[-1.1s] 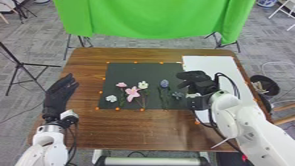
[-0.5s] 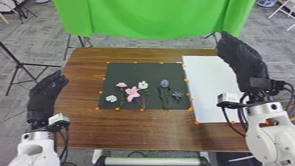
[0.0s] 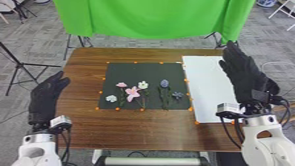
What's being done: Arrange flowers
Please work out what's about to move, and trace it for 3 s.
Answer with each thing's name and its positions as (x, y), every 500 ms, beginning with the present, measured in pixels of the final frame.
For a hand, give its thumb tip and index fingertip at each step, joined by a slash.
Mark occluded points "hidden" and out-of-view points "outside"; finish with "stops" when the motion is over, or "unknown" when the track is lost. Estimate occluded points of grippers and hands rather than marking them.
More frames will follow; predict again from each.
left black-gloved robot hand: (69, 80)/(62, 72) (67, 74)/(61, 68) (69, 75)/(62, 69) (70, 75)/(63, 69) stops
right black-gloved robot hand: (220, 62)/(224, 51) (221, 59)/(224, 47) (216, 58)/(219, 48) (212, 57)/(214, 49) (208, 56)/(209, 49) (202, 59)/(203, 53) (202, 59)/(202, 54)

